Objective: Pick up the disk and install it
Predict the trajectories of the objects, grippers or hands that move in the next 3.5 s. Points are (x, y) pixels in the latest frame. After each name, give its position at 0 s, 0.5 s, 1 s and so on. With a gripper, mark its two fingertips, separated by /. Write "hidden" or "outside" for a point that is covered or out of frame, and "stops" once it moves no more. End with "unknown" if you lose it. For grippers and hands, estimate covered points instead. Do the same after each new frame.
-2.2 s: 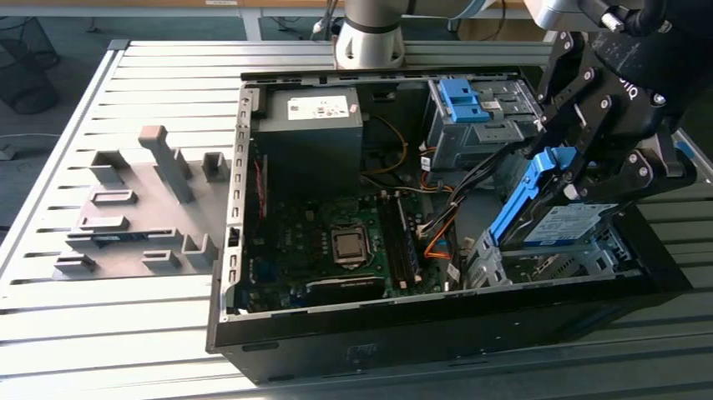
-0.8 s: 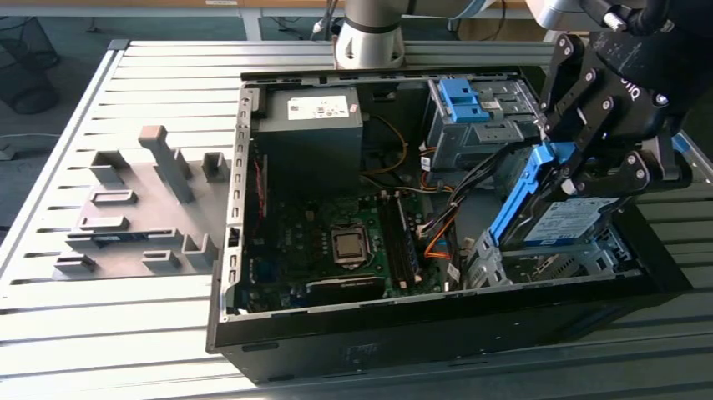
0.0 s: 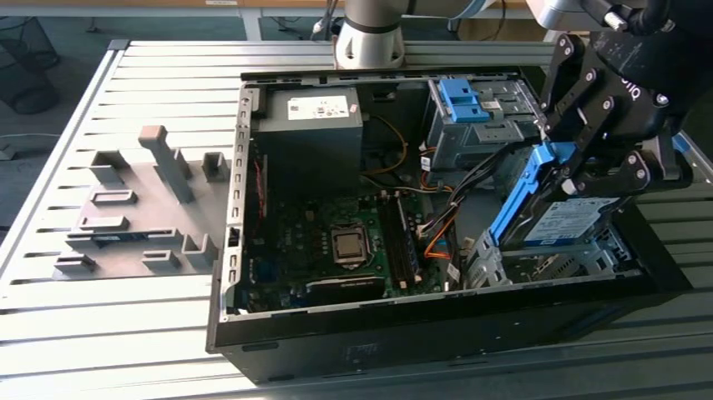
hard disk in blue caddy: (586, 194) (562, 222) (538, 249) (528, 260) stops
gripper: (544, 164)/(555, 191) (544, 164)/(555, 191) (543, 160)/(558, 194) (539, 166)/(554, 200) (539, 182)/(545, 198) (539, 195)/(540, 196) (537, 202)/(537, 203) (536, 208)/(536, 208)

